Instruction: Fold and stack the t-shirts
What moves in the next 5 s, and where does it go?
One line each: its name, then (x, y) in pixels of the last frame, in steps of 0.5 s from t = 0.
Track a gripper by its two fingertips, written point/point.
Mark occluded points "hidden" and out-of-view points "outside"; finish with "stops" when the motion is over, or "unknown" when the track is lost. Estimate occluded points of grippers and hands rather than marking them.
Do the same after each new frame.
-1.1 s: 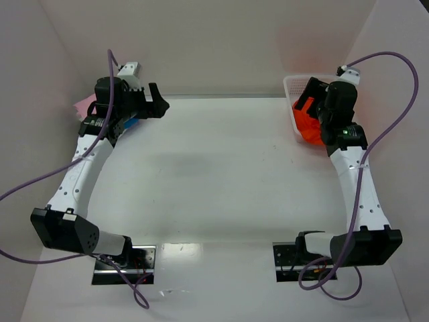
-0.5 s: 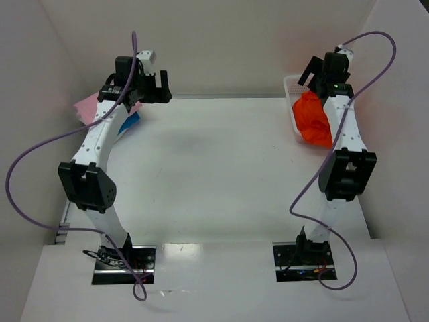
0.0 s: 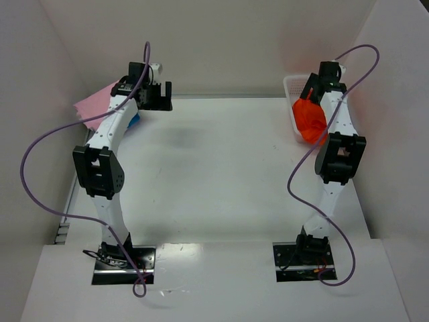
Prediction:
orange t-shirt: (314, 119) (314, 119) (314, 117) (316, 108) (292, 114) (275, 149) (244, 151) (213, 139) (206, 143) (206, 133) (220, 135)
robot's left gripper: (152, 108)/(172, 108) (155, 111)/(175, 111) (161, 114)/(180, 114) (190, 108)/(200, 111) (240, 109)/(244, 120) (277, 112)/(278, 126) (269, 126)/(269, 126) (220, 89)/(220, 89) (215, 105)/(215, 105) (214, 102)/(214, 102) (194, 92)/(194, 92)
robot's right gripper: (307, 100)/(326, 108) (305, 125)/(321, 130) (318, 121)/(318, 121) (321, 66)/(321, 66) (285, 61)/(285, 61) (282, 65)/(282, 65) (296, 62)/(296, 62) (274, 107)/(288, 108) (235, 125)/(252, 123) (232, 135)/(240, 133) (247, 93)/(247, 93)

